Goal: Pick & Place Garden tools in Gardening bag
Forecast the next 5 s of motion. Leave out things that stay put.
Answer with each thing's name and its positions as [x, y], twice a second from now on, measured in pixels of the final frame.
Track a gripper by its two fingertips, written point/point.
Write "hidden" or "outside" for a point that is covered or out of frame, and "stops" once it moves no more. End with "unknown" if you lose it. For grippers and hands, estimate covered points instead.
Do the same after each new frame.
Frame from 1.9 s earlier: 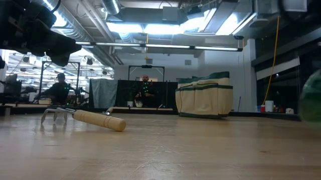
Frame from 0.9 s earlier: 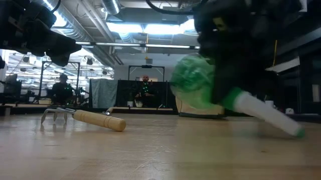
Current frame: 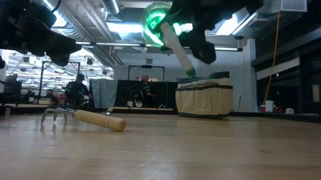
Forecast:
green spray bottle: [167, 33] [177, 12] [191, 26] [202, 42] [205, 48] [205, 53] [205, 59] [207, 60] [210, 62] [209, 63] [205, 71]
robot's right gripper: [154, 33]/[160, 48] [165, 11]/[168, 22] [181, 30]/[186, 37] [193, 48]/[199, 51] [199, 56]/[205, 58] [199, 57]/[204, 60] [199, 71]/[206, 73] [202, 69]/[209, 70] [207, 73]/[214, 72] [206, 73]/[213, 73] [207, 77]/[214, 76]

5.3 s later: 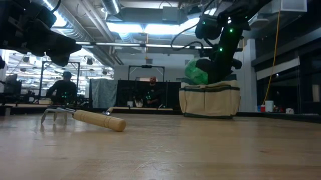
green spray bottle: [203, 75] [205, 77] [206, 79] [208, 81] [211, 82] [214, 83] stops
beige canvas gardening bag: [210, 97] [212, 97] [212, 97] [213, 97] [215, 98] [218, 98] stops
robot's right gripper: [209, 88]/[215, 87] [214, 89]/[219, 88] [215, 71]/[220, 72] [194, 50]/[198, 53] [203, 74]/[207, 75] [201, 45]/[205, 48] outside/[193, 6] outside outside [131, 1]/[136, 27] [137, 16]/[142, 32]

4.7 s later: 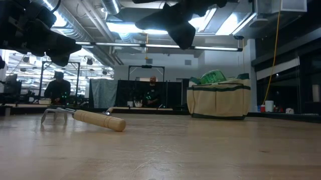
wooden-handled hand rake: [86, 118] [86, 118] [86, 118] [86, 118] [86, 118] [85, 118] [84, 117] [114, 118] [176, 114] [223, 113] [253, 117]
robot's right gripper: outside/[137, 25] [141, 31]/[146, 43] [126, 50]/[133, 60] [117, 92]/[126, 95] [114, 114]/[123, 114] [96, 126]/[107, 125] [103, 124]/[111, 125] [131, 128]/[136, 129] [205, 126]/[207, 125] [275, 117]/[275, 117] outside

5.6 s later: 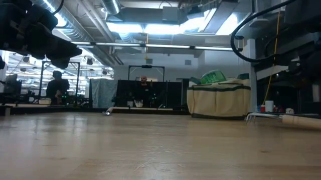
robot's left gripper: [81, 51]/[76, 48] [81, 51]/[76, 48] [85, 52]/[82, 51] [90, 41]/[89, 36] [90, 40]/[90, 32] [91, 69]/[95, 64] [105, 83]/[110, 81] [105, 101]/[113, 98] [106, 99]/[116, 98] [103, 105]/[113, 105] [100, 115]/[111, 116]
robot's right gripper: outside outside [241, 20]/[248, 46] [193, 24]/[200, 39] [190, 28]/[197, 42] [188, 31]/[196, 44] [186, 29]/[194, 42] stops

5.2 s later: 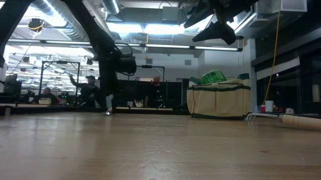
wooden-handled trowel: [109, 111] [116, 111] [133, 104] [164, 86] [194, 80] [220, 90] [235, 109] [238, 122] [225, 122] [215, 122] [211, 121]
robot's left gripper: [104, 115]/[111, 115] [113, 115]/[115, 116] [132, 111]/[132, 110] [171, 90]/[169, 90] [196, 70]/[195, 70] [227, 88]/[228, 89] [225, 76]/[232, 74] [230, 63]/[239, 55] [192, 39]/[193, 28] [135, 18]/[131, 7] [100, 21]/[94, 10]
robot's right gripper: [185, 28]/[193, 41] [185, 28]/[193, 41] [182, 23]/[190, 37] outside/[179, 12] outside outside outside outside outside outside outside/[187, 9]

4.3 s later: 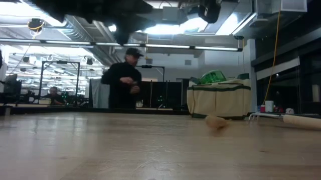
wooden-handled trowel: [218, 123] [211, 121] stops
robot's left gripper: [155, 23]/[152, 11] [111, 17]/[105, 6] [89, 25]/[82, 14] [86, 37]/[80, 29] [89, 47]/[84, 40] [88, 48]/[84, 40] [88, 50]/[84, 42] [89, 57]/[86, 49] stops
robot's right gripper: outside outside/[184, 3] outside/[189, 14] outside/[186, 18] [211, 32]/[213, 51] [258, 65]/[263, 76] [271, 66]/[274, 78] [271, 67]/[276, 78] [273, 67]/[277, 78] [290, 69]/[293, 79] [289, 73]/[286, 80]

